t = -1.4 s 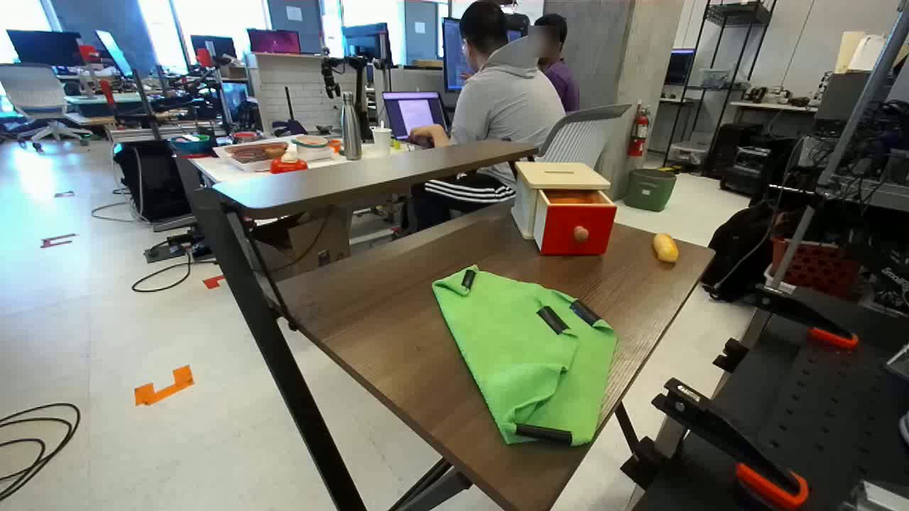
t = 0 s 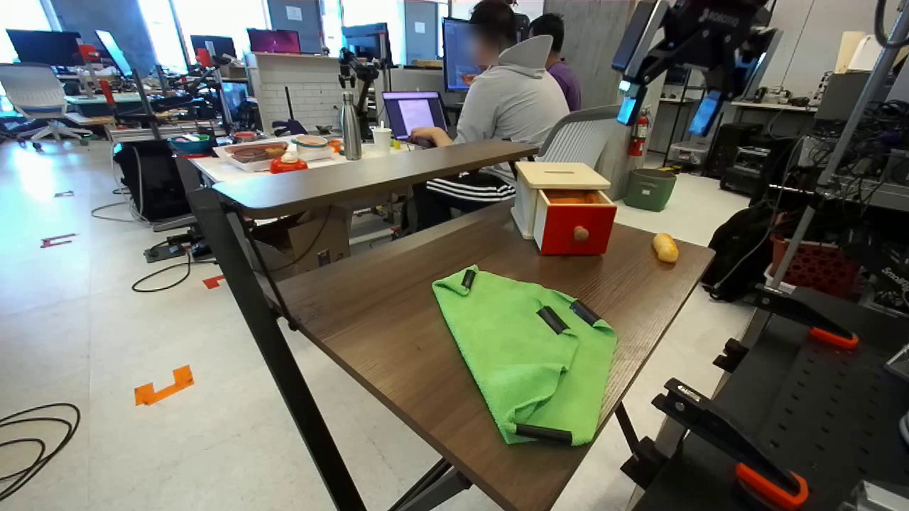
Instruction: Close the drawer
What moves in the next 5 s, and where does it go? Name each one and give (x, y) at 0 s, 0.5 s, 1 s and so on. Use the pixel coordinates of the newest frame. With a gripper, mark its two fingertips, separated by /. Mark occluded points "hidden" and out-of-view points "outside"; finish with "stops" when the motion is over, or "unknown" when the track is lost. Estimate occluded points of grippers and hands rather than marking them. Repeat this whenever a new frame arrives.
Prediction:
gripper: (694, 135)/(627, 126) (648, 180)/(587, 172) (638, 210)/(580, 206) (628, 232)/(572, 229) (614, 235)/(560, 233) (602, 237)/(555, 236) (586, 240)/(569, 239) (585, 235)/(570, 234) (583, 228)/(568, 227) (580, 224)/(566, 223) (576, 220)/(562, 219)

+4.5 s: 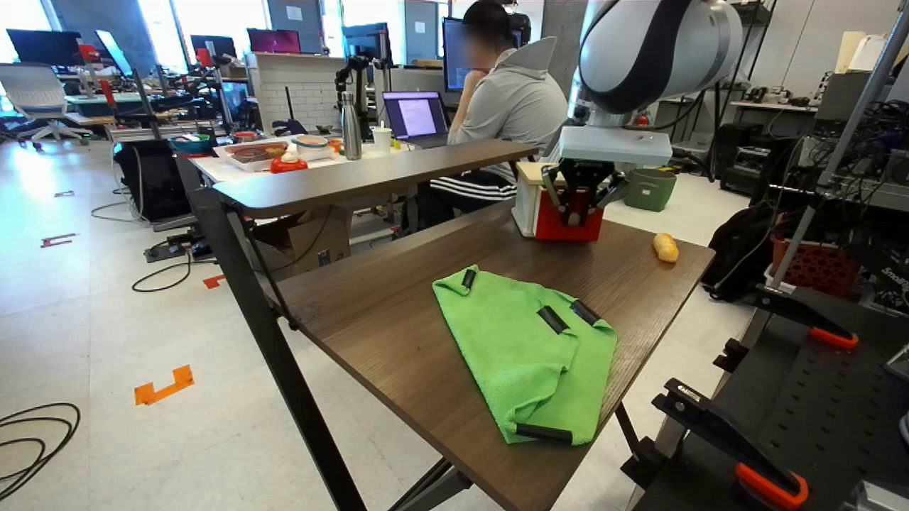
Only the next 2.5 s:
gripper: (580, 224)/(565, 223) (576, 220)/(562, 219) (584, 217)/(560, 214) (607, 217)/(558, 214) (605, 213)/(555, 210) (620, 215)/(566, 214)

